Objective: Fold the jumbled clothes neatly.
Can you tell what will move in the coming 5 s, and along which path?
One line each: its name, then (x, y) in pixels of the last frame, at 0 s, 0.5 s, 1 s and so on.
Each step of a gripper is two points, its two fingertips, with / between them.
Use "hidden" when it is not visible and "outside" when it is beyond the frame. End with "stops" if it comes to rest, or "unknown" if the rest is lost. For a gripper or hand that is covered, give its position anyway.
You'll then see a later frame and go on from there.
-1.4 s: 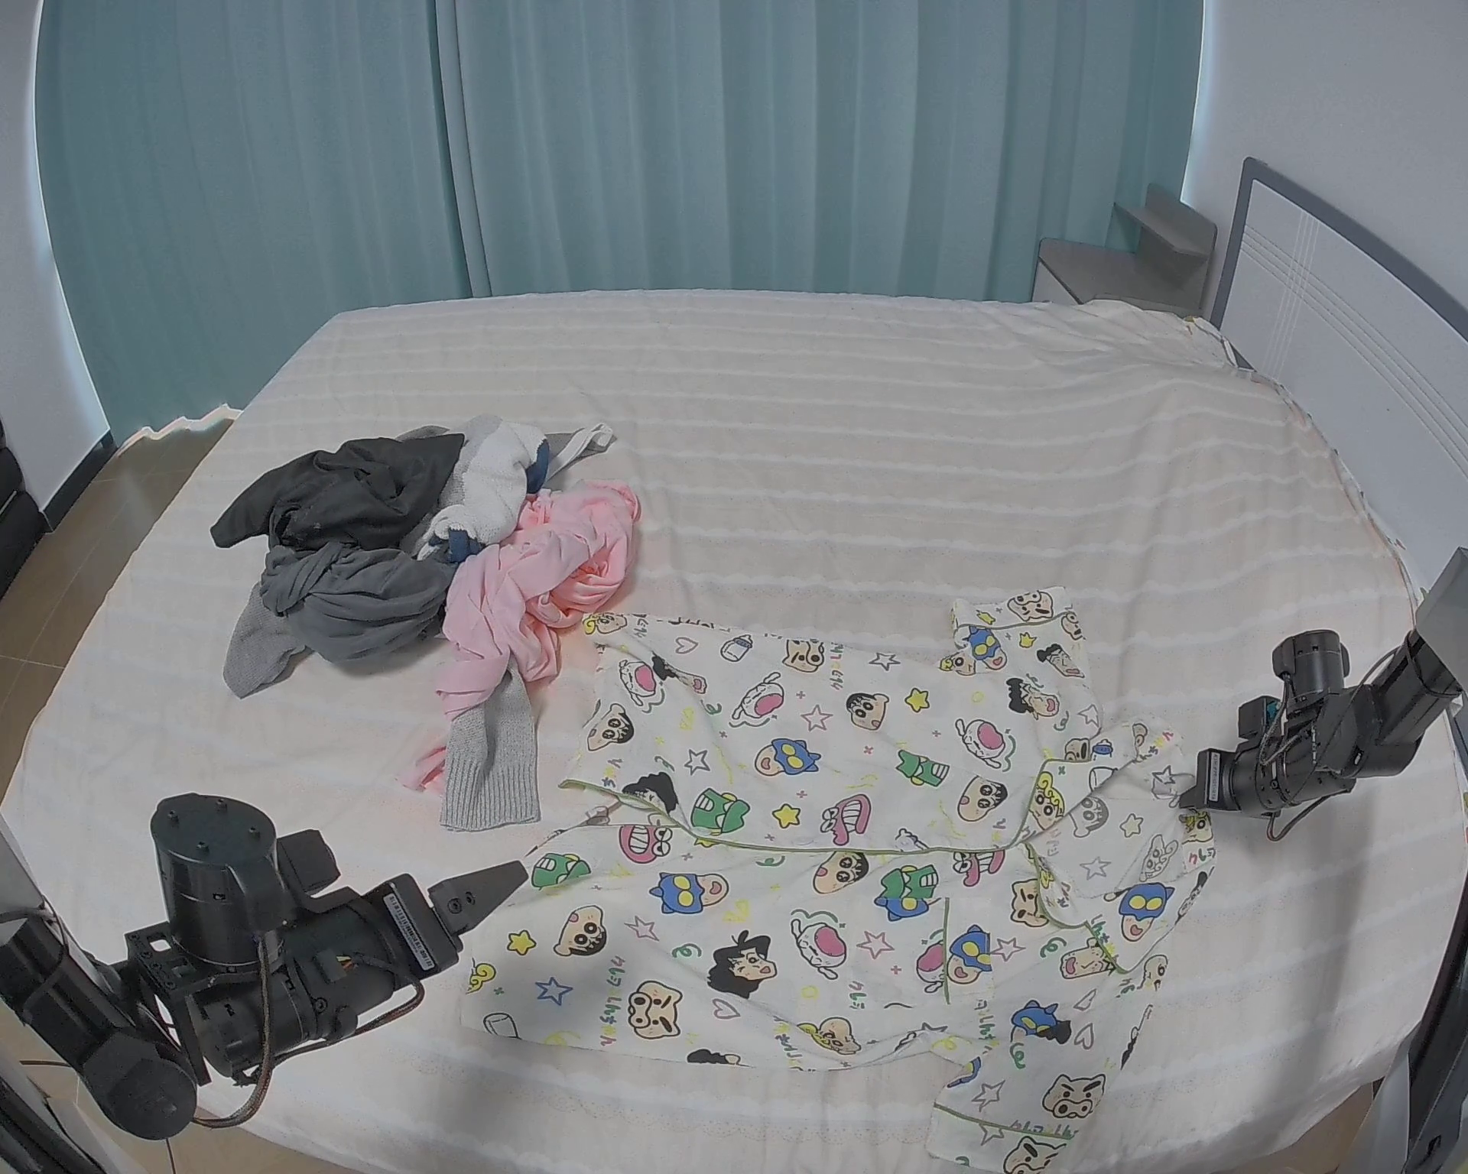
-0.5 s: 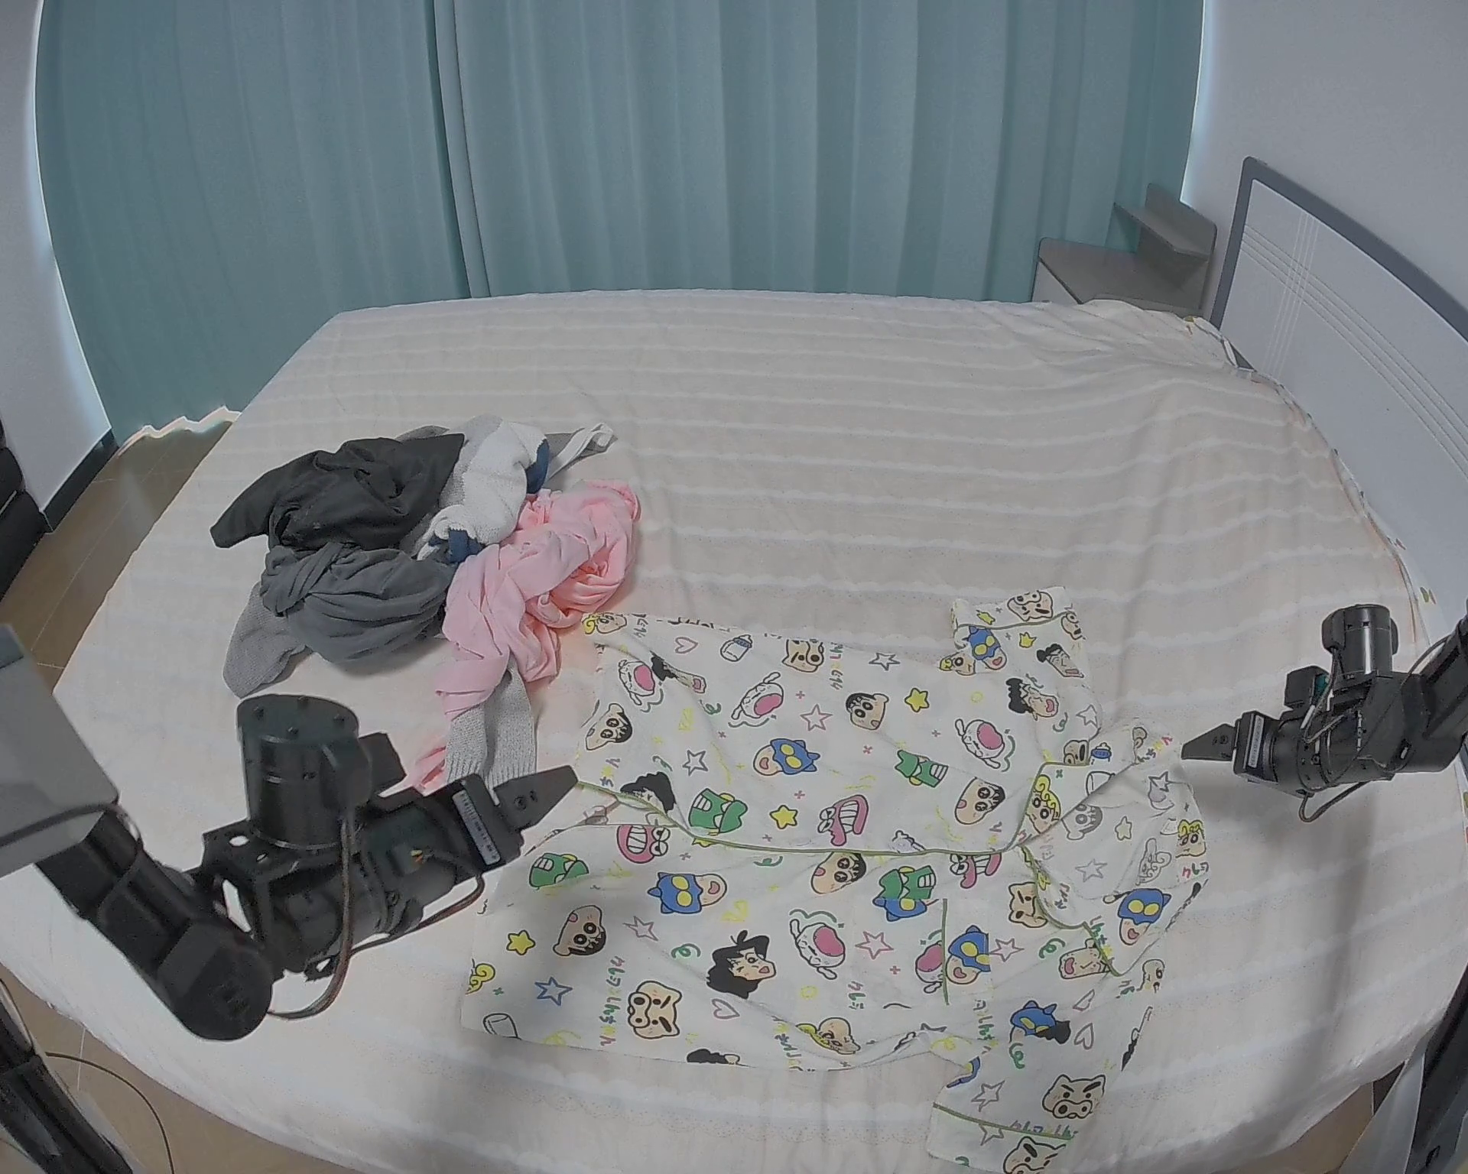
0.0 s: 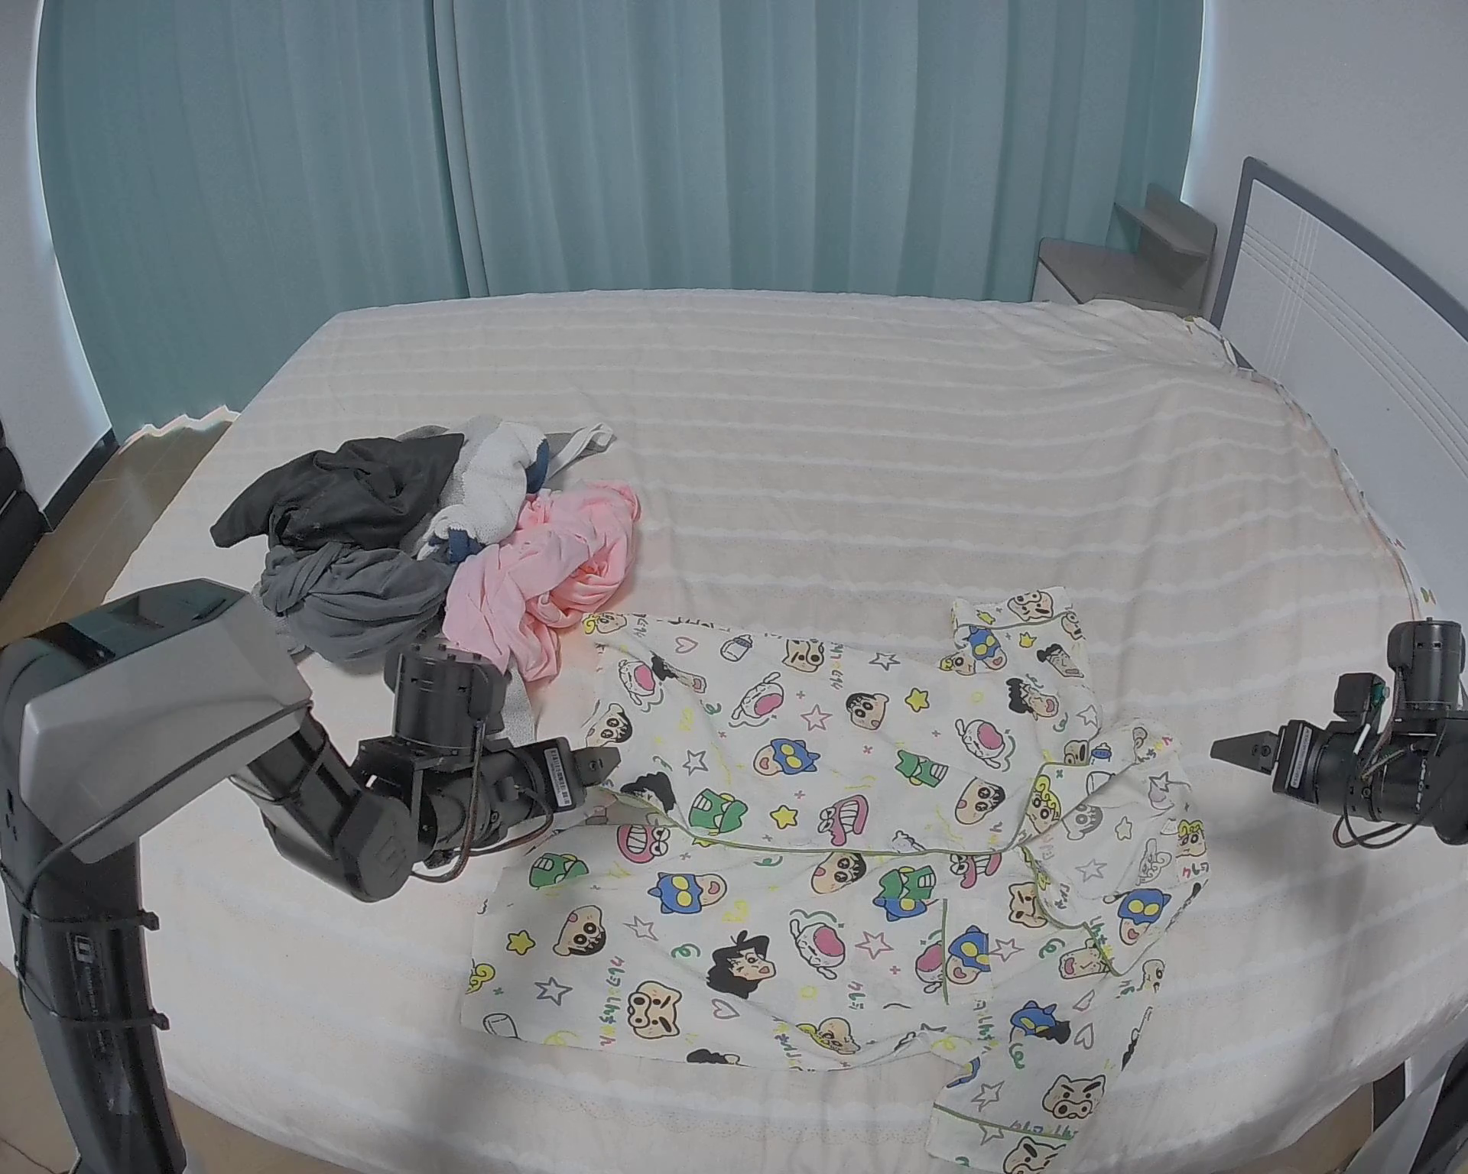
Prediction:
cartoon-print pajama shirt: (858, 853) (858, 853) (858, 853) (857, 853) (856, 853) (856, 853) (856, 853) (851, 816) (842, 752) stops
robot's left gripper: (512, 773)/(607, 751) (541, 747)/(630, 718) (596, 740)/(600, 739) (568, 753)/(572, 752) (554, 764)/(558, 764) (535, 778)/(539, 777) (502, 805)/(507, 804) (505, 873)/(510, 872) (525, 936)/(529, 934) (500, 937)/(588, 886) (496, 927)/(582, 874)
robot's right gripper: (1216, 737)/(1281, 761) (1218, 754)/(1283, 771) (1227, 751)/(1290, 766) (1226, 759)/(1289, 773) (1225, 772)/(1288, 786) (1229, 780)/(1292, 794) (1227, 832)/(1290, 842) (1217, 891)/(1279, 896) (1209, 920)/(1270, 924) (1201, 931)/(1260, 935) (1193, 934)/(1250, 940)

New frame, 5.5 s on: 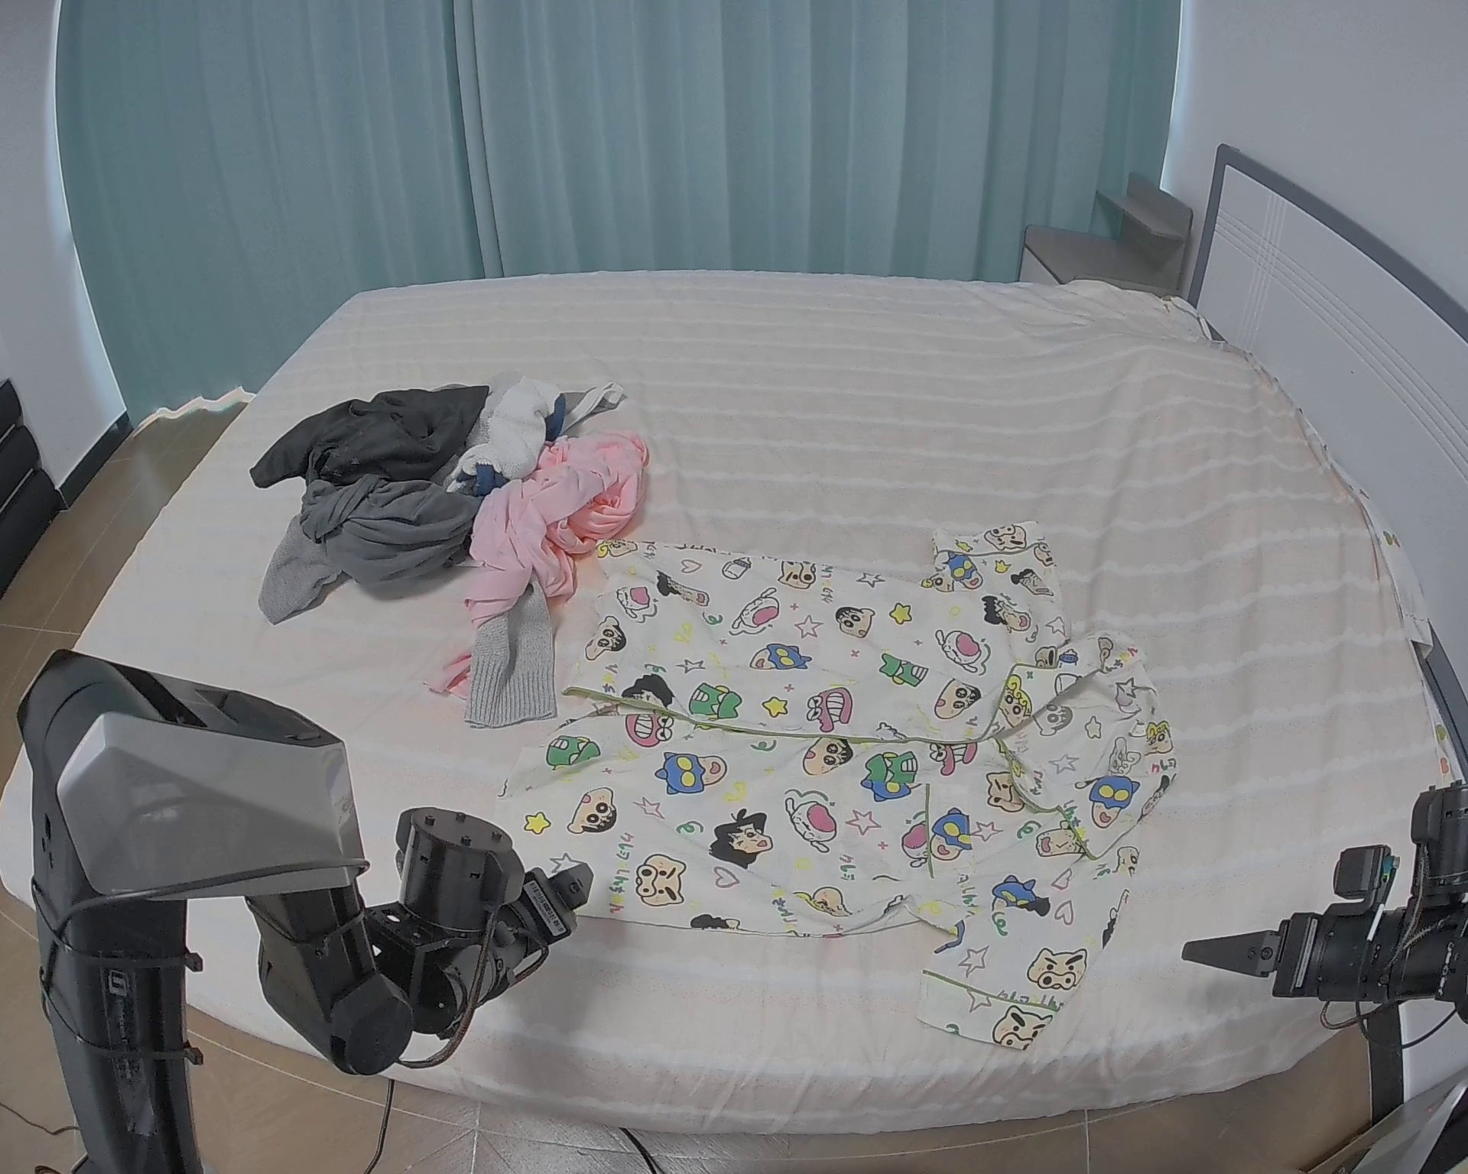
robot's left gripper: (491, 915)/(581, 868) (508, 889)/(575, 854) (529, 870)/(533, 867) (514, 857)/(518, 854) (513, 861)/(517, 858) (513, 863)/(516, 860) (514, 866)/(517, 863) (515, 887)/(519, 885) (498, 933)/(502, 930) (493, 945)/(497, 943) (462, 948)/(530, 918)
robot's right gripper: (1189, 937)/(1246, 943) (1185, 941)/(1242, 947) (1131, 933)/(1195, 930) (1042, 973)/(1118, 967) (1019, 989)/(1102, 978) (986, 991)/(1052, 984) (1049, 1007)/(1053, 1007) (1075, 1026)/(1080, 1025) (1095, 1041)/(1099, 1039) stops

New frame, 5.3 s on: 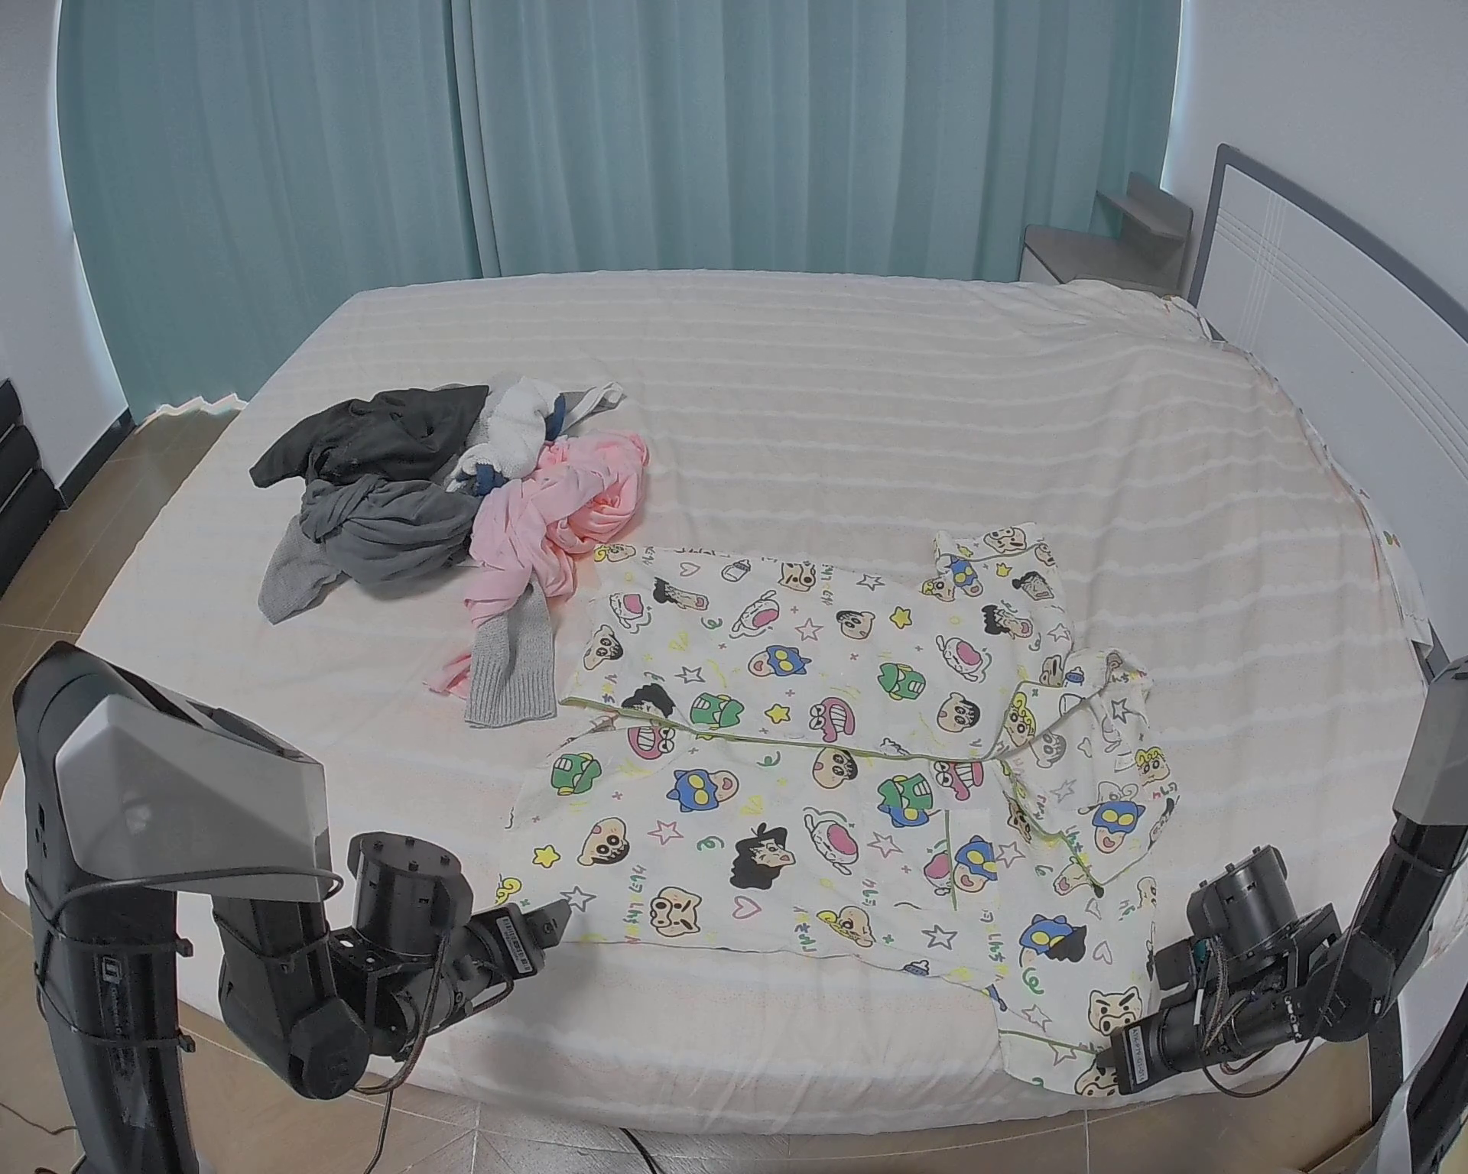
cartoon-print pajama shirt: (849, 770) (849, 770) (849, 770) (849, 770) (849, 774) (848, 792) (846, 814) (844, 801) (851, 754) (857, 738) (858, 731)
robot's left gripper: (462, 931)/(558, 903) (476, 911)/(572, 907) (511, 904)/(600, 902) (535, 889)/(596, 886) (552, 903)/(556, 903) (531, 938)/(536, 938) (515, 978)/(520, 978) (521, 913)/(525, 913) (539, 802)/(543, 801) (579, 753)/(583, 752) (599, 730)/(603, 728)
robot's right gripper: (1098, 1047)/(1103, 1045) (1099, 1047)/(1104, 1045) (1095, 1043)/(1099, 1041) (1091, 1044)/(1096, 1042) (1095, 1049)/(1099, 1047) (1110, 1068)/(1114, 1066) (1120, 1081)/(1124, 1078) (1114, 1000)/(1119, 998) (1129, 862)/(1133, 861) (1124, 797)/(1128, 797) (1127, 781)/(1131, 781)

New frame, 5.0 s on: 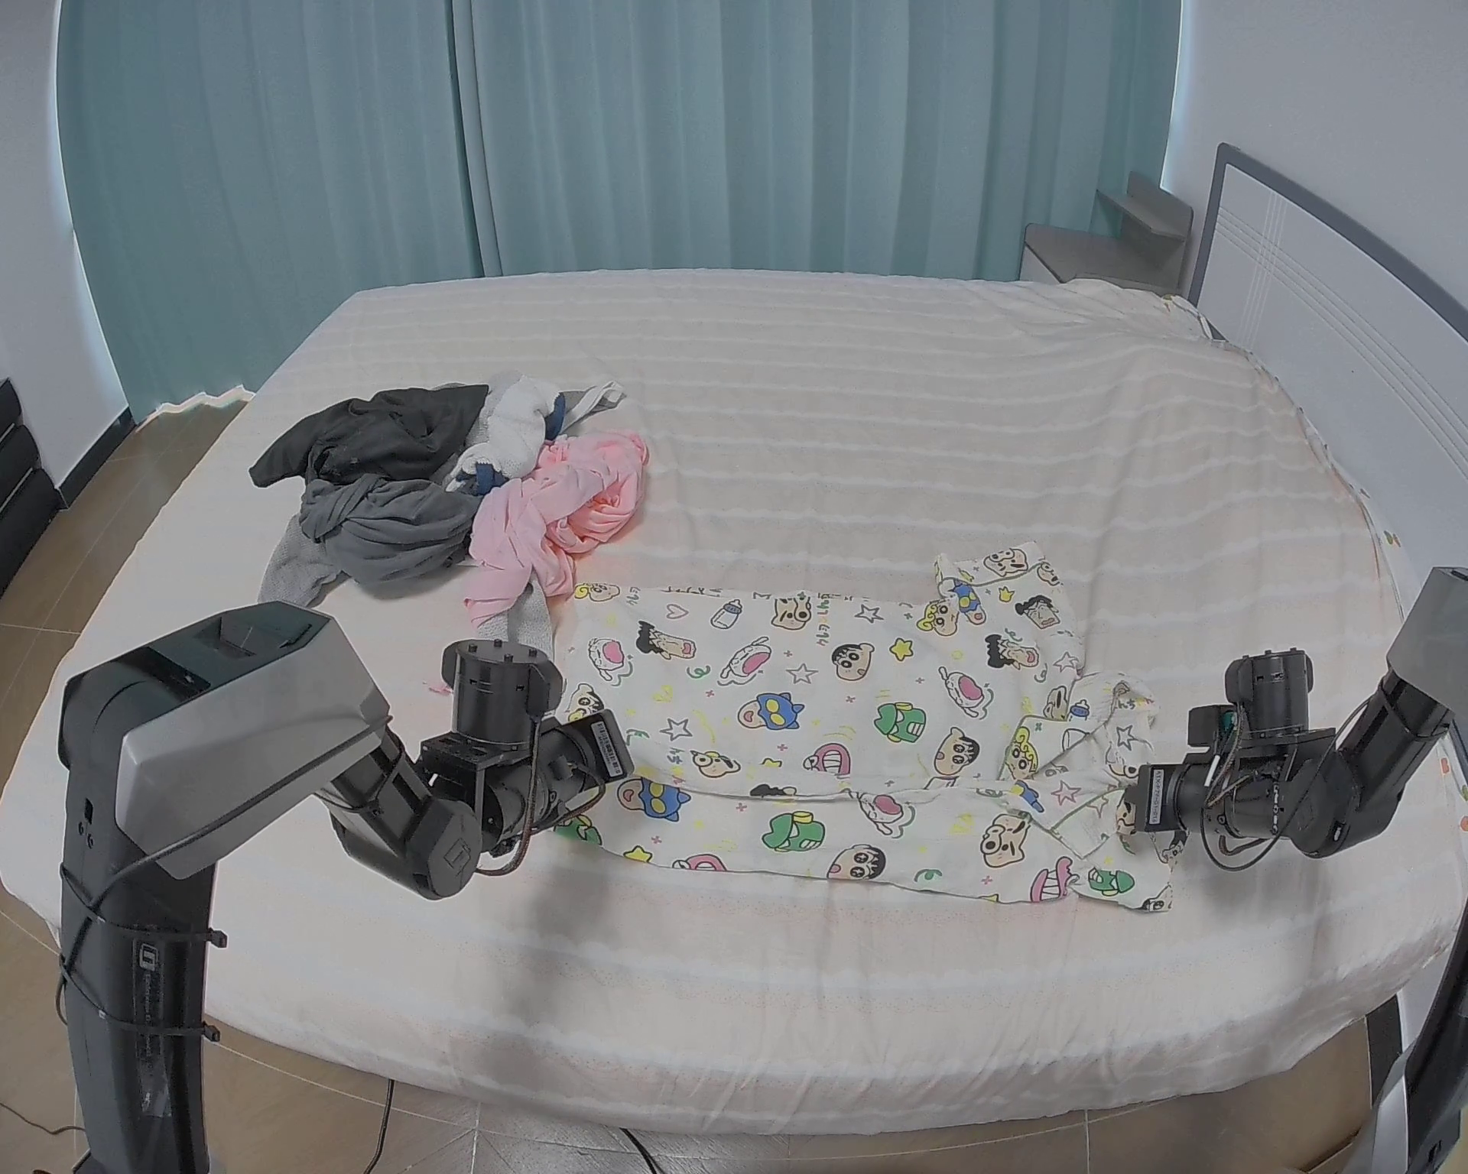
cartoon-print pajama shirt: (858, 731) (858, 731) (856, 729) (856, 729) (856, 729) (857, 741) (863, 790) stops
robot's left gripper: (599, 730)/(603, 728) (586, 742)/(613, 733) (525, 719)/(615, 682) (501, 736)/(593, 698) (464, 768)/(559, 730) (441, 768)/(524, 704) (464, 782)/(549, 718) (468, 819)/(553, 760) (469, 837)/(554, 780) stops
robot's right gripper: (1127, 781)/(1131, 781) (1124, 784)/(1128, 784) (1123, 769)/(1127, 769) (1124, 769)/(1128, 769) (1101, 764)/(1177, 773) (1120, 795)/(1196, 814) (1089, 826)/(1165, 861) (1058, 869)/(1138, 907) (1031, 885)/(1121, 909) (1049, 876)/(1153, 858) (1035, 906)/(1137, 859)

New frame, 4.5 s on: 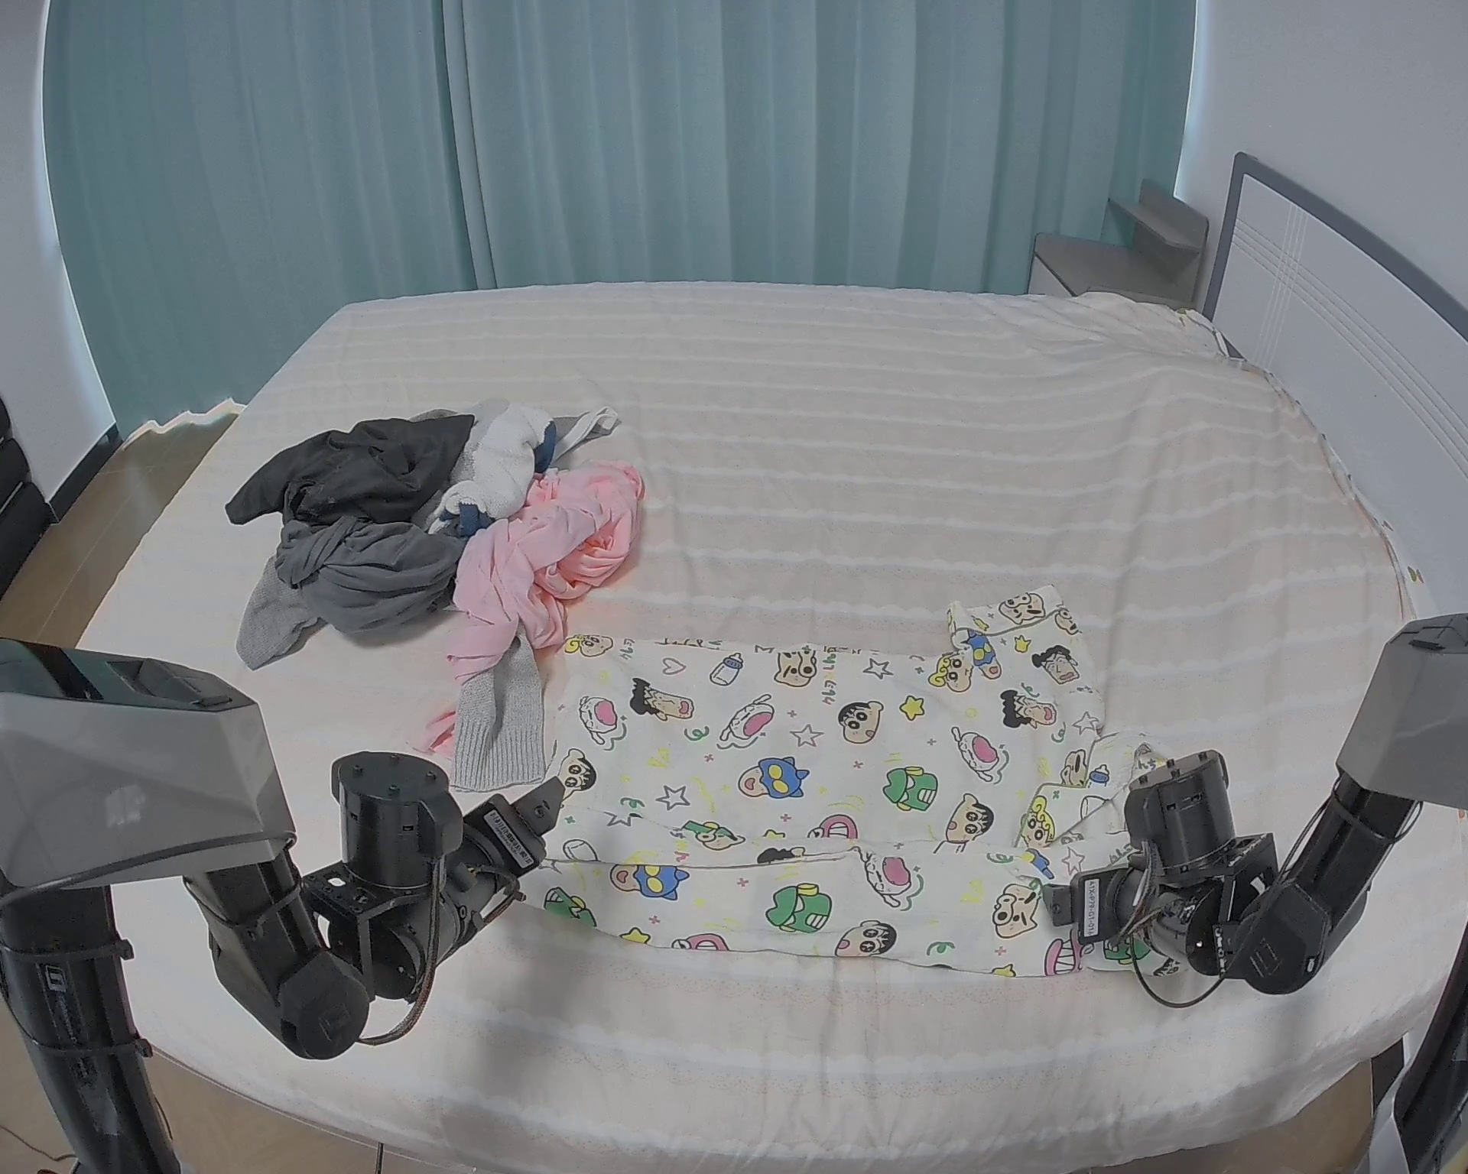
robot's left gripper: (464, 839)/(549, 782) (465, 843)/(550, 786) (464, 846)/(549, 790) (465, 848)/(550, 793) (466, 850)/(551, 795) (466, 852)/(551, 797) (470, 841)/(553, 786) (472, 851)/(556, 798) (473, 856)/(557, 803) stops
robot's right gripper: (1049, 876)/(1153, 858) (1035, 906)/(1137, 859) (1053, 875)/(1130, 839) (1090, 853)/(1095, 850) (1086, 855)/(1091, 852) (1060, 876)/(1065, 874) (1036, 870)/(1042, 868) (1013, 883)/(1021, 882) (974, 894)/(1088, 889) (1079, 903)/(1171, 884) (1095, 896)/(1175, 878)

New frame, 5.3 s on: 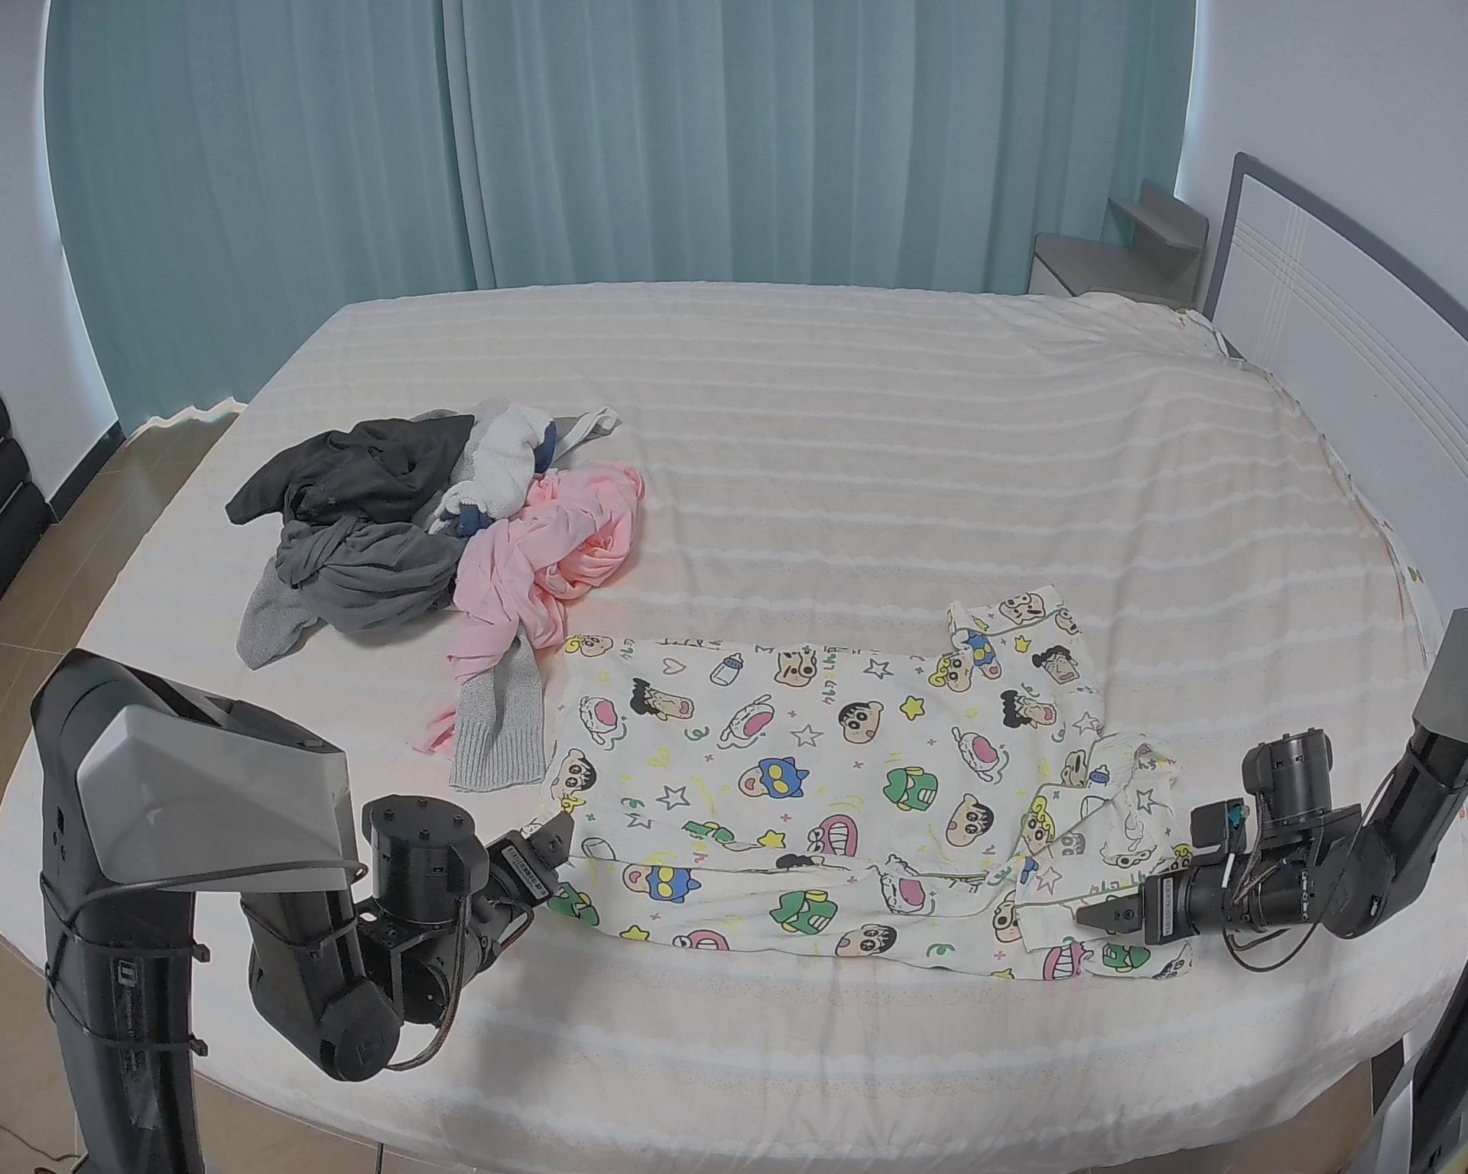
robot's right gripper: (1080, 901)/(1158, 884) (1107, 893)/(1119, 890) (1115, 898)/(1118, 897) (1134, 903)/(1138, 902) (1142, 919)/(1146, 919) (1134, 943)/(1138, 943) (1107, 943)/(1187, 934) (1099, 874)/(1180, 883) (1060, 880)/(1143, 887) (1076, 890)/(1157, 900) (1119, 845)/(1199, 861)

